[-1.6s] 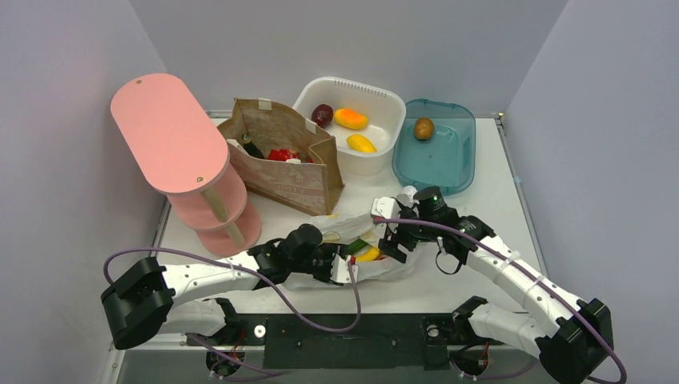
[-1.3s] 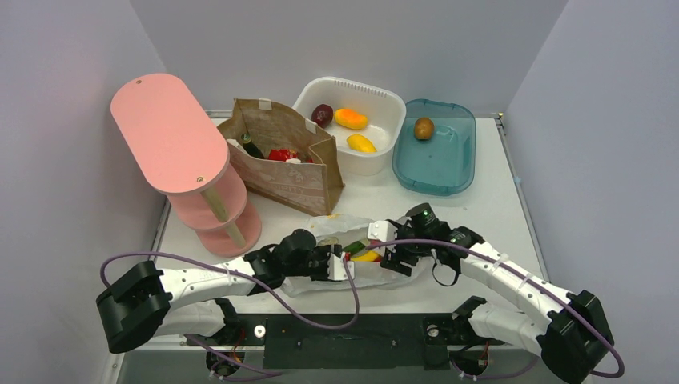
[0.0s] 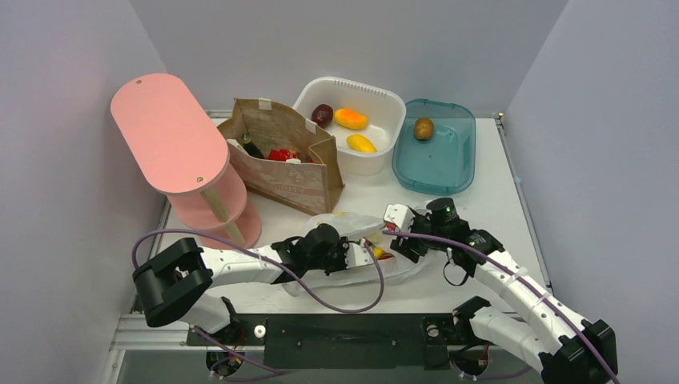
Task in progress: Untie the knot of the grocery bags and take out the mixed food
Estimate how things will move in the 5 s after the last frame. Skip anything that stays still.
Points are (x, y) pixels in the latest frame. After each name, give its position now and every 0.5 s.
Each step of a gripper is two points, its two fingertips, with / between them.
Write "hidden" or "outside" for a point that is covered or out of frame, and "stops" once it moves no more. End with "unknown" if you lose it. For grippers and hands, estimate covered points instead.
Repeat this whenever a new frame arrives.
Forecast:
white plastic grocery bag: (359, 250) (359, 250) (359, 249) (359, 247) (360, 242) (360, 237) (359, 234) (361, 233) stops
green cucumber: hidden hidden hidden hidden hidden (364, 244) (368, 233) (375, 211) (372, 198) (379, 174) (408, 137)
yellow banana: (366, 254) (365, 253) (363, 252) (362, 251) (363, 250) (364, 248) (362, 246) (355, 243) stops
peach: hidden hidden hidden hidden hidden (383, 245) (382, 242) (382, 239) (380, 237) (377, 234) (375, 234)
robot's left gripper: (350, 256)/(350, 259) (357, 245)/(358, 252) (355, 241)/(357, 252) (347, 240)/(349, 248) (347, 239)/(347, 247) (339, 245)/(339, 253) (349, 235)/(350, 243) (357, 217)/(360, 225) (356, 207)/(360, 215) (363, 192)/(368, 199) (363, 187)/(371, 200)
robot's right gripper: (395, 248)/(401, 229) (393, 251)/(400, 230) (393, 251)/(401, 230) (391, 246)/(398, 226) (394, 242)/(401, 224) (406, 227)/(407, 225) (407, 229)/(409, 226) (394, 220)/(411, 200) (379, 203)/(398, 189) (369, 176)/(379, 173) (371, 164)/(376, 163)

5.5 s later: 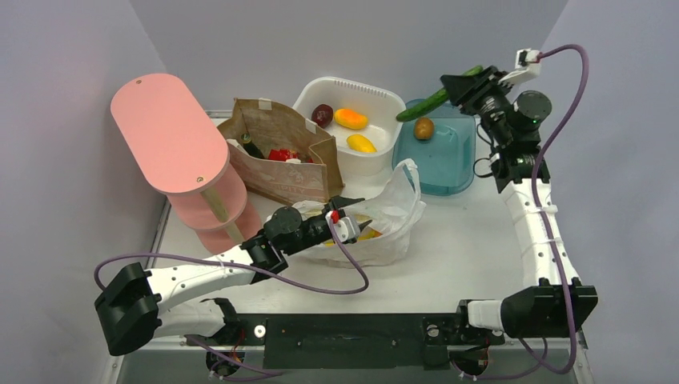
white plastic grocery bag: (363, 225) (363, 225) (361, 225) (360, 224) (356, 227) (342, 235) (340, 238) (338, 240) (346, 238) stops
green cucumber: (438, 98) (456, 127) (448, 158) (430, 152) (450, 155) stops
red chili pepper: hidden hidden hidden hidden hidden (361, 250) (361, 250) (362, 250) (348, 259) (350, 257) (353, 255)
peach: (372, 233) hidden hidden hidden hidden hidden hidden hidden hidden (364, 249) (366, 247)
robot's left gripper: (364, 200)/(372, 218) (364, 211)/(369, 229) (360, 215)/(364, 233) (354, 213)/(359, 229) (351, 223)/(354, 237) (346, 232)/(348, 245) (342, 246)/(342, 253) (345, 248)/(345, 253) (340, 273)/(339, 277) (350, 246)/(350, 257) (352, 238)/(352, 253)
robot's right gripper: (442, 78)/(448, 80) (458, 106)/(467, 107) (446, 136)/(456, 137) (432, 133)/(453, 135) (374, 167)/(393, 152) (371, 222)/(381, 197) (363, 235)/(373, 209) (361, 235)/(369, 219) (374, 207)/(375, 205) (368, 228)/(369, 226) (377, 226)/(378, 225)

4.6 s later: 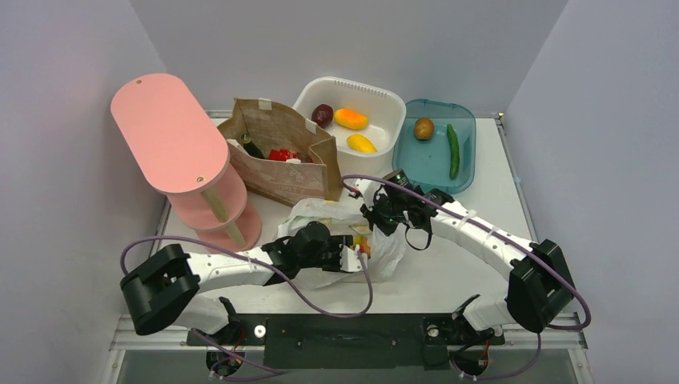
white plastic grocery bag: (344, 242) (347, 241) (350, 240) (352, 239) (353, 238) (355, 235) (358, 232) (363, 234) (370, 232) stops
yellow banana: (348, 243) (350, 242) (353, 241) (355, 239) (355, 236) (356, 234) (361, 225) (369, 175) (374, 98) (375, 116) (375, 133)
peach: (364, 249) (367, 246) (371, 242) (373, 238) (374, 236) (376, 234) (381, 231) (386, 229) stops
robot's left gripper: (351, 245)/(351, 258) (351, 241)/(351, 252) (352, 254)/(352, 256) (354, 241)/(353, 252) (352, 230)/(353, 241) (343, 242)/(342, 250) (353, 228)/(354, 237) (370, 183)/(374, 191) (374, 102)/(382, 106) stops
robot's right gripper: (371, 229)/(372, 227) (380, 224)/(381, 223) (385, 223)/(386, 221) (384, 223)/(385, 222) (383, 226)/(384, 224) (389, 213)/(390, 211) (390, 213)/(392, 211) (397, 211)/(398, 210) stops

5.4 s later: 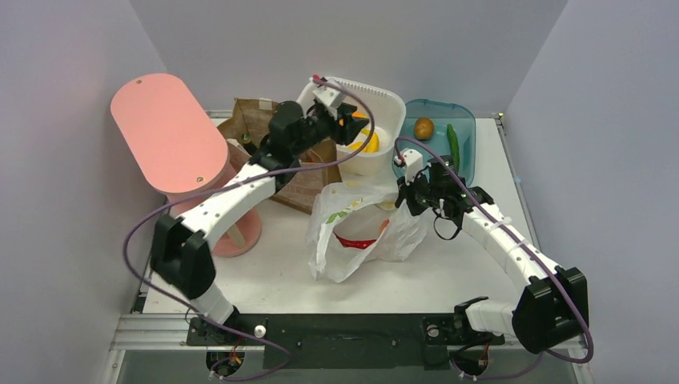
red chili pepper: (355, 242) (345, 244) (349, 245) (351, 245) (353, 242) (351, 236) (355, 222) (357, 186) (350, 171) (357, 172) (368, 173)
peach: (386, 228) (372, 232) (374, 232) stops
robot's left gripper: (357, 109)/(368, 119) (357, 212)/(357, 224) (350, 240)/(349, 244) (343, 236)/(342, 247) (350, 241)/(349, 247) (336, 229)/(336, 236) (356, 220)/(356, 227) (351, 193)/(353, 199) (347, 175)/(350, 179) (358, 178)/(361, 183) (351, 186)/(357, 197)
robot's right gripper: (395, 205)/(397, 204) (383, 209)/(385, 207) (384, 219)/(385, 218) (381, 232)/(382, 230) (382, 234)/(383, 232) (388, 231)/(389, 229) (386, 227)/(388, 226) (374, 225)/(390, 208) (364, 189)/(384, 177) (355, 163)/(364, 161) (368, 156)/(372, 155)

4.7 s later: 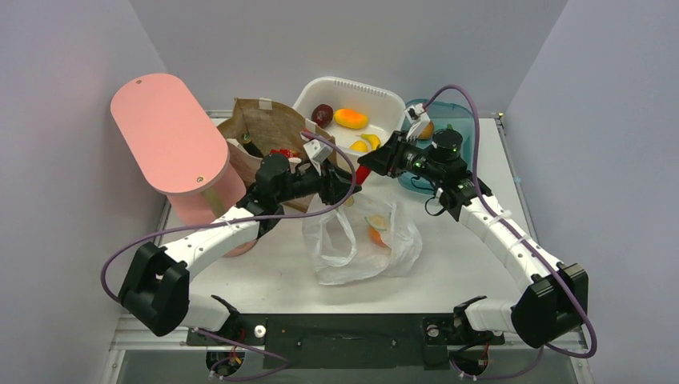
red chili pepper: (362, 173) (373, 174) (419, 151) (432, 156) (435, 164) stops
robot's left gripper: (356, 178)/(361, 186) (347, 193)/(353, 205) (343, 197)/(349, 209) (350, 208)/(354, 223) (351, 226)/(352, 238) (359, 240)/(360, 253) (366, 233)/(368, 252) (374, 223)/(377, 243) (373, 219)/(377, 240) (372, 223)/(374, 242) (363, 242)/(363, 243)
robot's right gripper: (360, 159)/(364, 158) (372, 153)/(376, 152) (429, 123)/(436, 124) (435, 139)/(446, 138) (422, 152)/(446, 147) (400, 230)/(415, 224) (396, 235)/(402, 232) (395, 236)/(396, 236) (394, 236)/(395, 235) (392, 243)/(393, 242) (398, 237)/(399, 236)

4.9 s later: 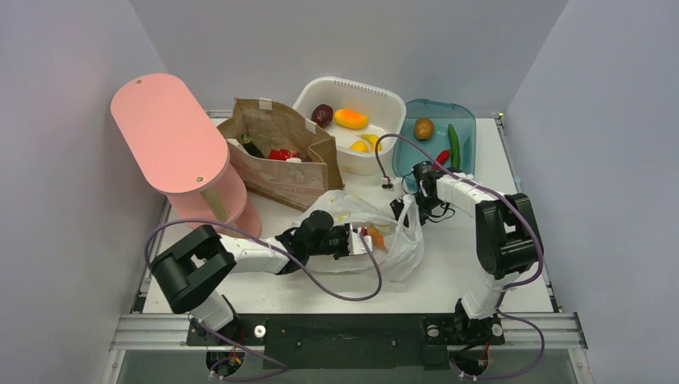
white plastic grocery bag: (361, 236) (359, 236) (355, 236) (352, 236) (365, 236) (357, 242) (350, 242) (350, 242) (350, 242) (350, 242) (352, 248)
peach: (375, 237) (372, 236) (375, 235) (375, 235) (360, 236) (363, 220) (377, 150) hidden (349, 133) hidden hidden
robot's left gripper: (365, 240)/(365, 242) (360, 236)/(362, 249) (366, 222)/(372, 252) (374, 221)/(380, 248) (357, 224)/(362, 253) (360, 205)/(366, 237) (369, 138)/(384, 168) (357, 108)/(374, 130) (355, 99)/(376, 122) (353, 102)/(376, 124) (329, 85)/(358, 113)
robot's right gripper: (396, 239)/(398, 238) (395, 237)/(396, 237) (392, 239)/(393, 238) (387, 244)/(388, 243) (402, 238)/(403, 237) (400, 232)/(403, 230) (400, 205)/(416, 196) (416, 188)/(436, 183) (417, 188)/(437, 183) (403, 193)/(421, 184) (374, 222)/(388, 206)

